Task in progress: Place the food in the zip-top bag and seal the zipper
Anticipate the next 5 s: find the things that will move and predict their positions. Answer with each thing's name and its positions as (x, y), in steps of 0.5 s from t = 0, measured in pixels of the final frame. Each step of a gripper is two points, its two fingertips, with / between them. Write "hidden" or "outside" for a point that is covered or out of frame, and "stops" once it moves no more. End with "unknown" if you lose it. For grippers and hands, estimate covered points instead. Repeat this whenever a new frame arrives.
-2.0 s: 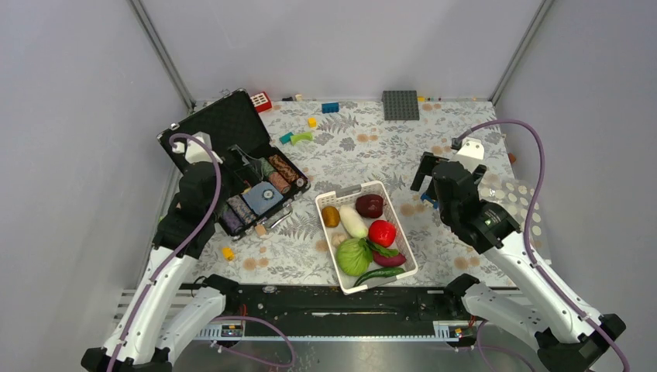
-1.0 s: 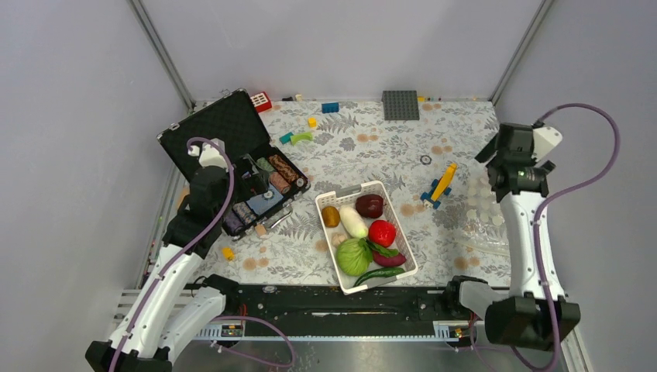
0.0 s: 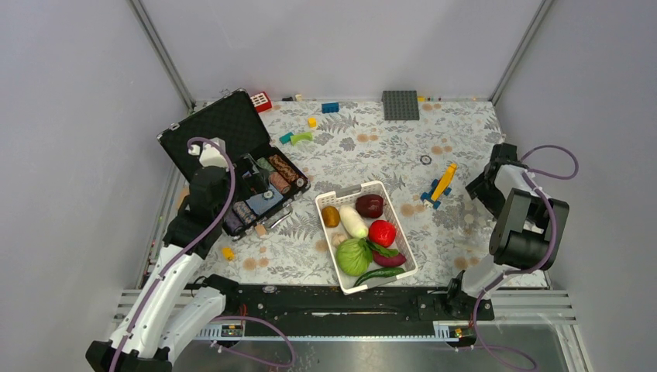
clear dotted zip-top bag: (503, 216) (503, 216) (502, 217) (501, 215) (513, 176) (429, 156) (346, 179) (340, 200) (338, 206) (336, 209) (335, 211)
robot's left gripper: (238, 179)/(267, 170) (238, 179)/(267, 170) (233, 178)/(262, 169) (229, 179)/(259, 169) (235, 179)/(265, 170) (266, 178)/(291, 174) (293, 177)/(310, 174) (314, 181)/(327, 176) (325, 185)/(326, 185) (318, 199)/(319, 199) (317, 201)/(318, 201)
robot's right gripper: (475, 199)/(495, 219) (465, 209)/(488, 223) (467, 211)/(478, 216) (470, 208)/(470, 208) (500, 171)/(500, 171) (409, 157)/(409, 157) (346, 191)/(346, 191) (329, 203)/(329, 203) (323, 209)/(330, 203) (352, 203)/(381, 198) (340, 208)/(362, 209)

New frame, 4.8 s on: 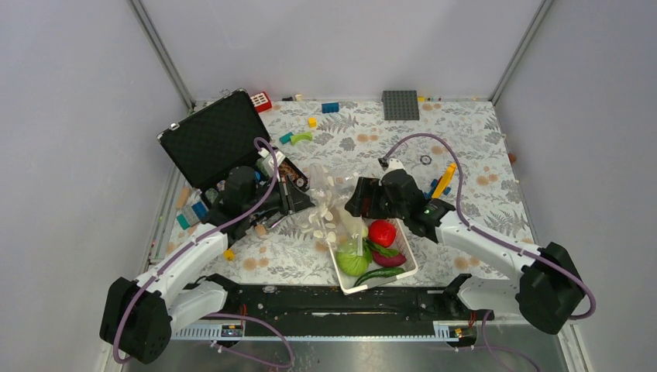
clear dotted zip-top bag: (336, 211) (335, 211) (336, 209) (327, 190) (319, 181) (318, 189) (318, 194) (317, 196) (310, 200) (306, 205) (306, 204)
robot's left gripper: (317, 201)/(318, 201) (317, 202)/(317, 202) (317, 203)/(317, 203) (288, 199)/(309, 197) (214, 187)/(241, 166) (271, 179)/(295, 169) (302, 180)/(325, 174) (309, 181)/(325, 178) (318, 183)/(318, 183) stops
robot's right gripper: (346, 206)/(370, 207) (335, 208)/(353, 208) (342, 208)/(345, 208) (352, 189)/(352, 189) (347, 174)/(347, 174) (332, 185)/(332, 185) (323, 198)/(323, 198) (321, 200)/(321, 200) (320, 202)/(340, 182) (322, 200)/(345, 182) (324, 198)/(342, 187)

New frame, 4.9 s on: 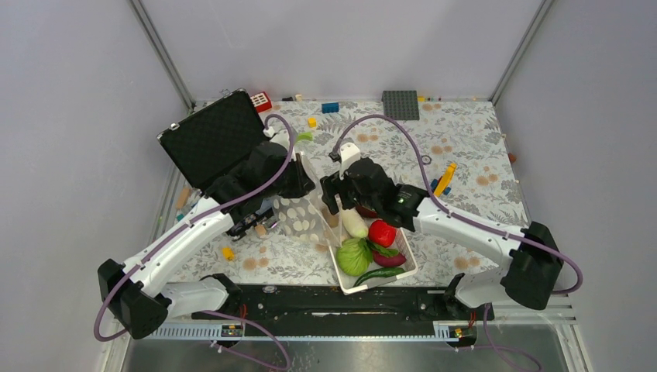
clear dotted zip-top bag: (306, 204) (306, 197) (308, 191) (315, 194) (317, 196) (316, 196) (310, 194) stops
robot's left gripper: (313, 185)/(314, 185) (289, 196)/(290, 196) (267, 190)/(275, 189) (287, 197)/(307, 191) (307, 198)/(327, 190) (310, 191)/(314, 191) (276, 191)/(277, 191) (285, 188)/(286, 188) (290, 188)/(291, 188) stops
robot's right gripper: (323, 198)/(344, 185) (340, 184)/(341, 184) (344, 178)/(344, 178) (342, 185)/(342, 185) (341, 189)/(341, 189) (343, 188)/(343, 188) (342, 185)/(342, 185) (325, 209)/(347, 195) (347, 241)/(369, 229) (345, 256)/(367, 245) (351, 252)/(357, 249)

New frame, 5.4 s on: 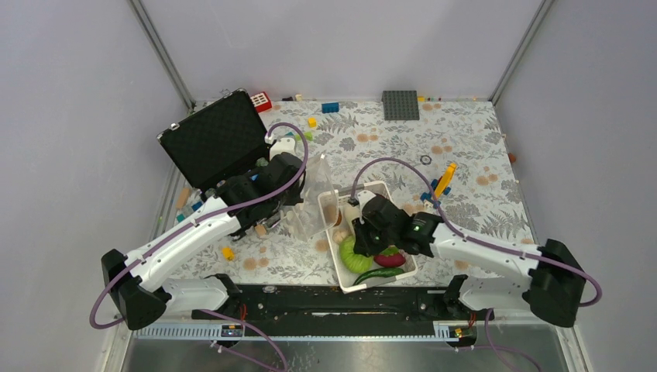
clear dotted zip-top bag: (308, 198) (308, 198) (308, 198) (306, 200) (303, 202) (299, 205) (296, 210) (298, 217) (299, 217) (301, 216) (304, 214)
green cabbage: (357, 254) (357, 226) (327, 204) (323, 200) (324, 198) (326, 198) (329, 199) (334, 205) (328, 216) (309, 222) (291, 230)
white radish with green leaves: (361, 225) (368, 194) (347, 179) (346, 180) (351, 183) (357, 188) (361, 194) (359, 206) (358, 226) (355, 236) (354, 235)
robot's left gripper: (294, 190)/(295, 190) (296, 190)/(296, 190) (300, 191)/(300, 191) (295, 194)/(295, 194) (300, 195)/(301, 195) (307, 193)/(307, 193) (326, 200)/(326, 200) (330, 207)/(330, 207) (322, 209)/(322, 209) (318, 207)/(318, 207) (306, 202)/(307, 203)
robot's right gripper: (357, 249)/(360, 247) (359, 225)/(364, 221) (332, 203)/(336, 198) (324, 198)/(328, 193) (333, 206)/(339, 203) (324, 198)/(330, 195) (329, 192)/(337, 191) (327, 205)/(351, 202) (321, 219)/(342, 207) (323, 229)/(340, 215) (327, 221)/(350, 203)

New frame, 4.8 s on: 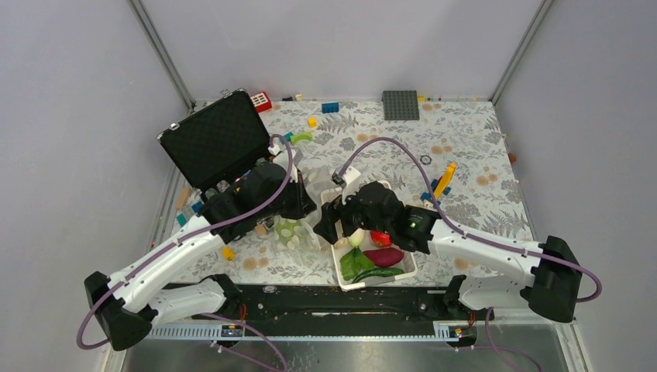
white radish with green leaves: (354, 235) (354, 234) (354, 234) (354, 234) (356, 230) (362, 205) (342, 183) (323, 181) (327, 188) (316, 196) (315, 205)
robot's left gripper: (315, 206)/(315, 206) (302, 200)/(303, 200) (302, 200)/(303, 200) (303, 200)/(303, 200) (303, 201)/(304, 201) (304, 201)/(304, 201) (305, 201)/(305, 201) (306, 203)/(307, 203) (304, 202)/(305, 202) (300, 199)/(301, 199) (299, 198)/(300, 198)
robot's right gripper: (314, 229)/(332, 213) (352, 218)/(379, 204) (341, 225)/(368, 217) (344, 224)/(364, 221) (345, 223)/(362, 222) (356, 195)/(373, 192) (331, 170)/(342, 160) (317, 170)/(325, 160) (319, 177)/(331, 168) (304, 194)/(318, 184) (308, 207)/(323, 197)

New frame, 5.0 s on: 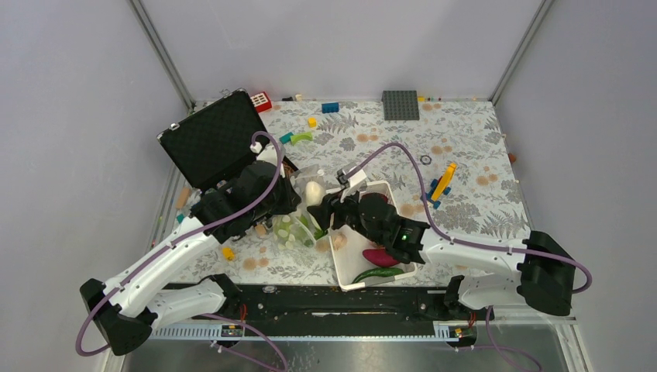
clear dotted zip-top bag: (303, 213) (303, 213) (303, 213) (303, 213) (307, 218) (309, 225) (310, 220) (310, 216) stops
green cabbage: (292, 230) (292, 230) (291, 230) (291, 230) (305, 235) (312, 245) (299, 242) stops
white radish with green leaves: (315, 206) (315, 221) (316, 223) (317, 224) (316, 229) (313, 242) (320, 223) (321, 216) stops
robot's left gripper: (299, 198)/(300, 198) (299, 198)/(300, 198) (297, 198)/(298, 198) (295, 198)/(296, 198) (287, 203)/(288, 203) (282, 214)/(283, 214) (289, 207)/(290, 207) (291, 199)/(292, 199) stops
robot's right gripper: (308, 207)/(323, 197) (305, 213)/(327, 195) (314, 206)/(340, 189) (318, 199)/(337, 189) (333, 199)/(333, 199) (328, 210)/(328, 210) (338, 198)/(340, 197) (347, 194)/(378, 183) (369, 219)/(400, 213) (368, 229)/(397, 222) (369, 232)/(395, 224)

